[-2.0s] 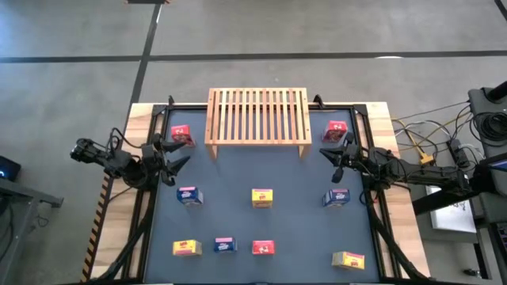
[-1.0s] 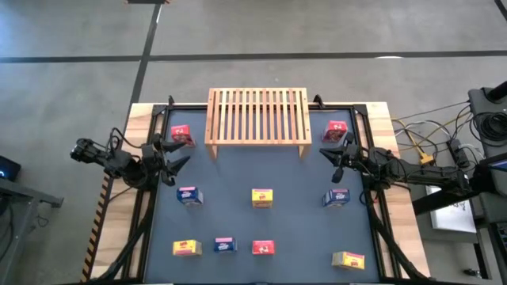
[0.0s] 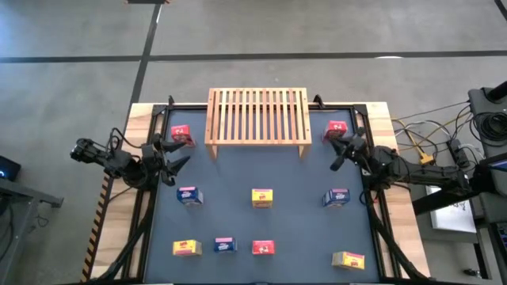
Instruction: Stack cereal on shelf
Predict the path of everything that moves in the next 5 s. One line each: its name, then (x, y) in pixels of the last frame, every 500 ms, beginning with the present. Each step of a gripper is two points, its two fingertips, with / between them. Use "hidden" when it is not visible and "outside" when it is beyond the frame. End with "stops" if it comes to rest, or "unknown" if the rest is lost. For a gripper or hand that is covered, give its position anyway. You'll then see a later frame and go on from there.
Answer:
robot's right gripper: (326, 136)/(326, 136) (341, 122)/(341, 122) (336, 125)/(336, 125) (338, 126)/(340, 125) (330, 130)/(344, 124) (332, 130)/(350, 126) (331, 132)/(349, 130) (330, 131)/(348, 130) (331, 132)/(347, 131) (333, 131)/(344, 131) (332, 128)/(341, 127)

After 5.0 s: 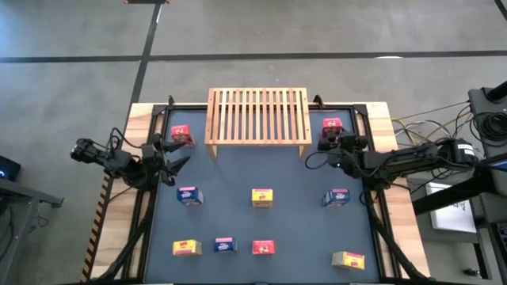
robot's right gripper: (332, 128)/(341, 127) (333, 127)/(342, 126) (335, 129)/(347, 127) (337, 129)/(351, 128) (336, 128)/(352, 126) (329, 132)/(345, 128) stops

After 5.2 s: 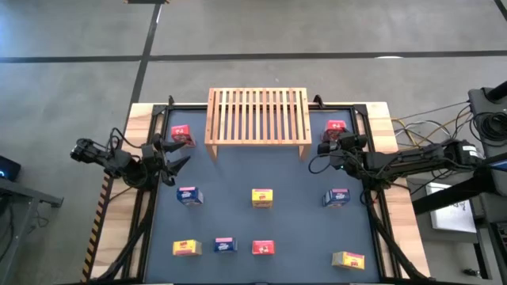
robot's right gripper: (325, 133)/(342, 129) (322, 136)/(339, 131) (322, 135)/(339, 129) (321, 136)/(337, 130) (324, 135)/(340, 128) (326, 140)/(341, 132) (326, 138)/(341, 130) (317, 143)/(330, 130) (326, 130)/(342, 123) (326, 125)/(341, 122) (329, 112)/(343, 108)

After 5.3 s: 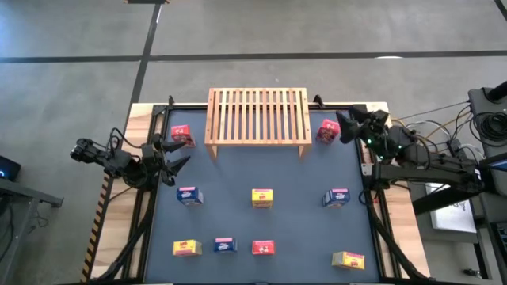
robot's right gripper: (326, 115)/(339, 109) (318, 120)/(335, 119) (313, 119)/(332, 116) (316, 118)/(337, 119) (319, 119)/(338, 124) (320, 122)/(339, 127) (324, 123)/(344, 129) (325, 122)/(344, 129) (326, 122)/(343, 129) (323, 121)/(341, 127) (321, 122)/(339, 128)

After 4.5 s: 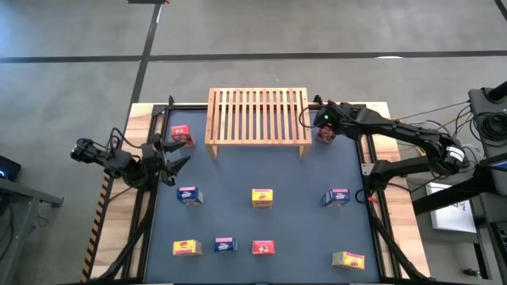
red cereal box: (328, 131) (327, 131) (327, 131) (328, 131) (333, 126) (332, 119) (329, 107) (318, 98) (299, 93) (294, 94) (294, 95)
robot's right gripper: (323, 121)/(341, 127) (321, 122)/(339, 128) (322, 123)/(339, 129) (324, 124)/(339, 128) (331, 118)/(345, 122) (333, 112)/(345, 116) (327, 99)/(341, 101) (309, 90)/(323, 90) (292, 85)/(306, 85) (288, 85)/(303, 86) (288, 86)/(303, 87)

